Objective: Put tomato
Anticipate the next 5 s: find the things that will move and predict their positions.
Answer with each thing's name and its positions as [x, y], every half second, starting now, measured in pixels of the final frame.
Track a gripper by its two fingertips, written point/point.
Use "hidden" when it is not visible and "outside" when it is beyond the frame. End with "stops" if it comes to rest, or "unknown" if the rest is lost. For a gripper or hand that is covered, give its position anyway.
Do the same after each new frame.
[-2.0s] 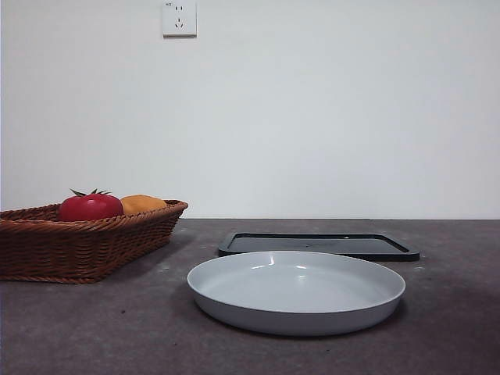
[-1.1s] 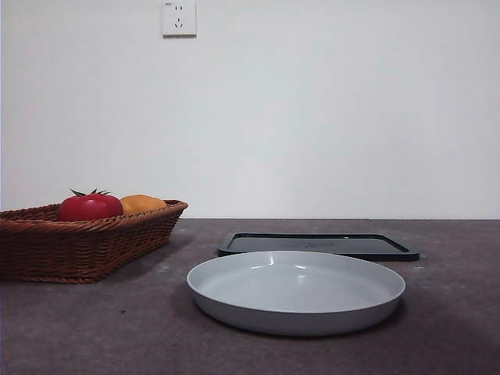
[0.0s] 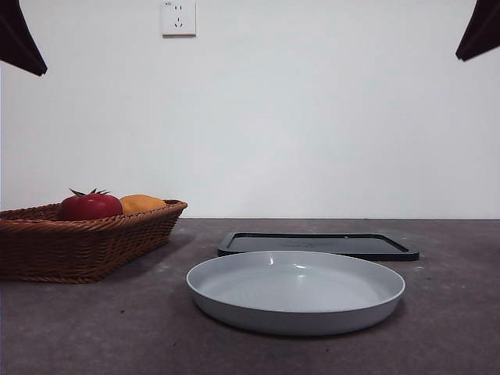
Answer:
red tomato: [91, 216] [91, 216] [91, 216] [91, 216] [90, 216] [88, 216] [91, 193] [183, 145] [262, 192] [274, 229] [270, 258]
left gripper: [41, 74]/[45, 70] [8, 92]/[80, 54] [10, 105]/[82, 70] [31, 162]/[100, 143] [58, 199]/[120, 190] [61, 213]/[121, 207] [66, 195]/[125, 195] [156, 149]/[219, 146] [228, 191]/[308, 195] [239, 227]/[324, 236] [230, 233]/[320, 240]
right gripper: [457, 55]/[462, 59] [427, 44]/[494, 73] [424, 44]/[495, 74] [424, 43]/[495, 74] [423, 41]/[493, 73] [419, 37]/[487, 72] stops

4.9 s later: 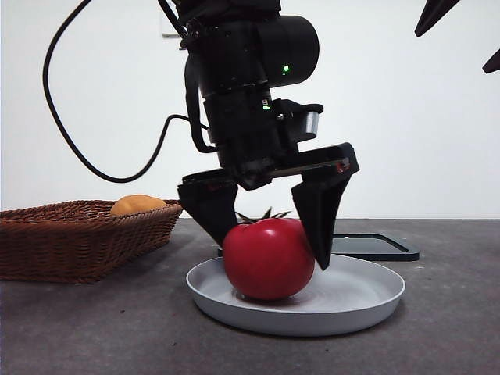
red tomato: [269, 258] [273, 257] [273, 257] [273, 257] [273, 257] [274, 257] [278, 239] [298, 186] [304, 215] [305, 223] [305, 223]
left gripper: [231, 255]/[324, 267] [224, 150]/[303, 133] [80, 56]/[149, 32] [12, 42]/[80, 6] [5, 23]/[4, 18] stops
right gripper: [417, 35]/[485, 71] [417, 35]/[485, 71] [417, 35]/[485, 71] [416, 35]/[484, 71] [259, 64]/[327, 103] [221, 236]/[299, 238] [239, 257]/[306, 241] [270, 203]/[318, 195] [275, 225]/[325, 225] [286, 92]/[340, 97] outside

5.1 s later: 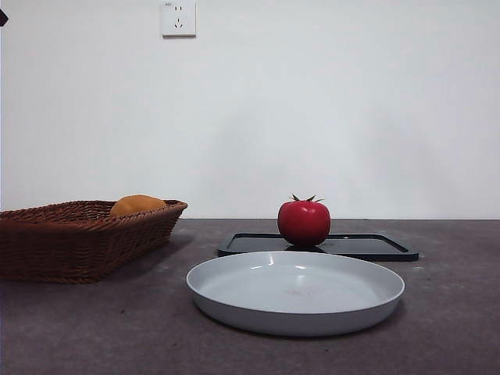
left gripper: [5, 23]/[5, 16] [5, 23]/[5, 16] [6, 22]/[8, 15] [23, 10]/[33, 4] [9, 14]/[16, 9] outside outside outside outside outside outside

